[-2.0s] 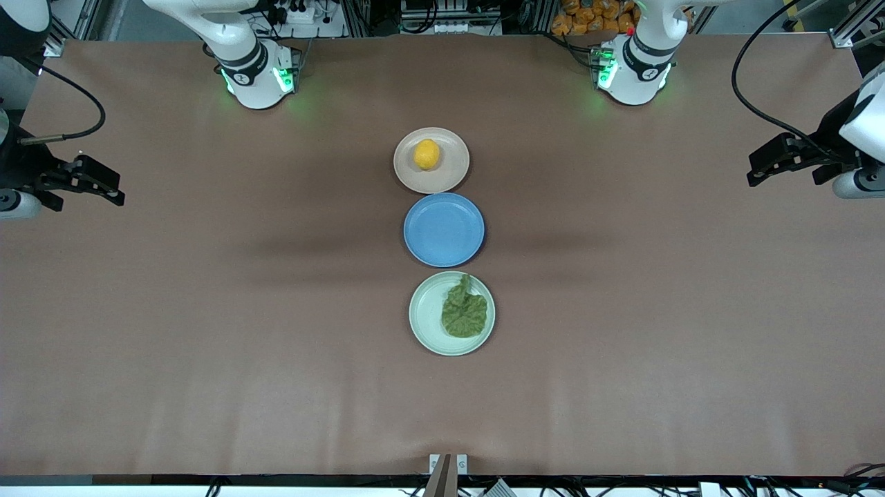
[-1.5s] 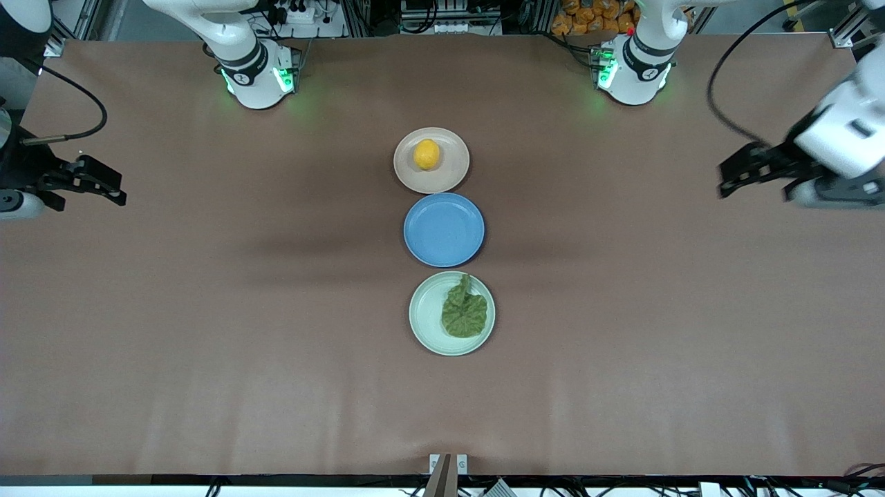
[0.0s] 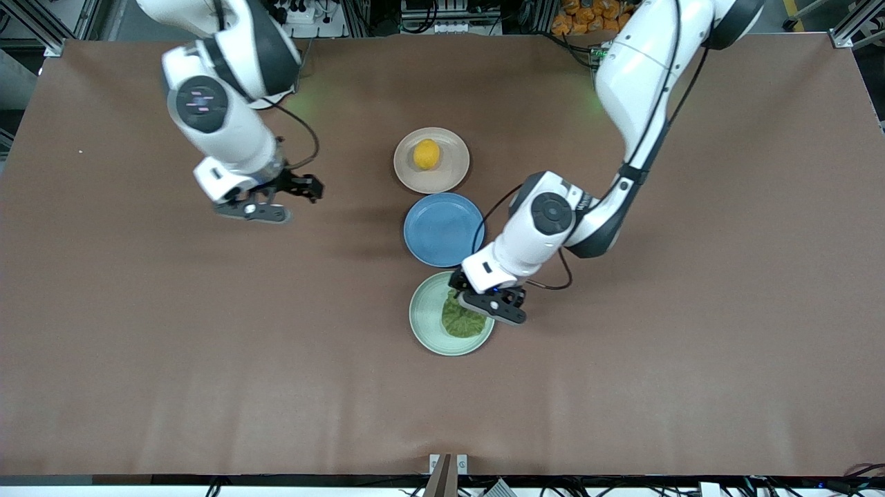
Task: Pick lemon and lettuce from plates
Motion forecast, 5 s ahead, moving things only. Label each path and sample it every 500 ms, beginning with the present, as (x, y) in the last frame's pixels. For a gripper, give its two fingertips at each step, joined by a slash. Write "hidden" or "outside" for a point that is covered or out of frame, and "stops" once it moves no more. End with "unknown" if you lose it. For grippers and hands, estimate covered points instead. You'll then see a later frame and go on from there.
yellow lemon: (427, 153) (427, 153) (427, 153) (427, 153) (427, 153) (427, 153) (409, 167) (371, 197) (333, 227) (297, 249) (262, 265)
green lettuce leaf: (465, 308) (465, 308) (462, 309) (469, 315) (499, 326) (574, 326) (622, 318) (632, 310) (641, 301) stops
robot's left gripper: (458, 295)/(494, 309) (445, 292)/(479, 305) (451, 299)/(473, 307) (464, 307)/(466, 308) (495, 317)/(497, 317) (568, 318)/(570, 318) (645, 306)/(646, 307) (647, 291)/(650, 291) (643, 294)/(671, 294) (686, 297)/(732, 298) (742, 265)/(799, 265)
robot's right gripper: (271, 192)/(313, 198) (340, 163)/(378, 172) (388, 149)/(422, 158) (410, 146)/(442, 154) (405, 147)/(437, 156) (410, 151)/(438, 157) (416, 155)/(439, 160) (396, 186)/(420, 193) (336, 220)/(361, 226) (264, 252)/(290, 255) (200, 277)/(228, 275)

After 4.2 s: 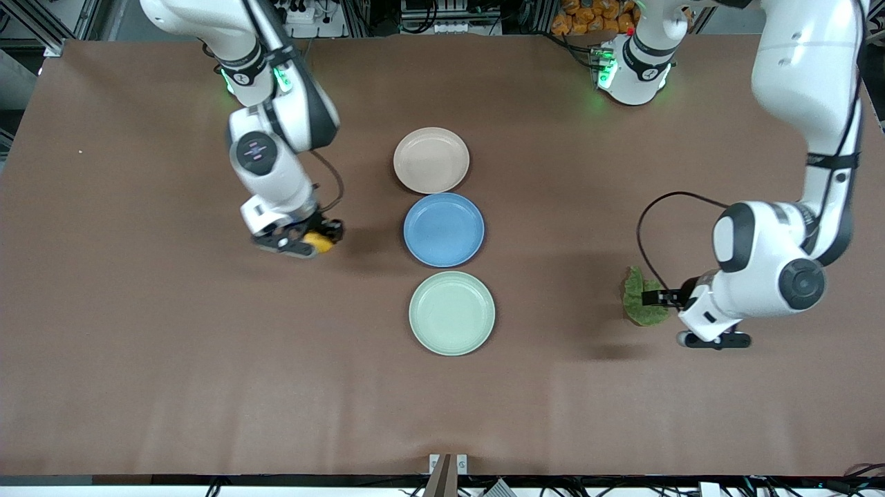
yellow lemon: (318, 239) (284, 255) (249, 271) (215, 286) stops
robot's left gripper: (648, 299)/(686, 299) (709, 283)/(760, 284) (769, 253)/(830, 251) (794, 209)/(861, 205) (782, 201)/(843, 198) (778, 196)/(839, 194) (769, 195)/(829, 194) (766, 195)/(825, 194) (770, 197)/(829, 195) (776, 198)/(837, 197) (781, 196)/(844, 195)
robot's right gripper: (308, 234)/(333, 240) (236, 262)/(263, 263) (197, 282)/(224, 279) (185, 288)/(223, 284) (179, 293)/(218, 289) (159, 290)/(199, 284) (128, 250)/(174, 248) (70, 213)/(124, 211) (48, 189)/(106, 186) (42, 170)/(100, 167) (41, 169)/(99, 166)

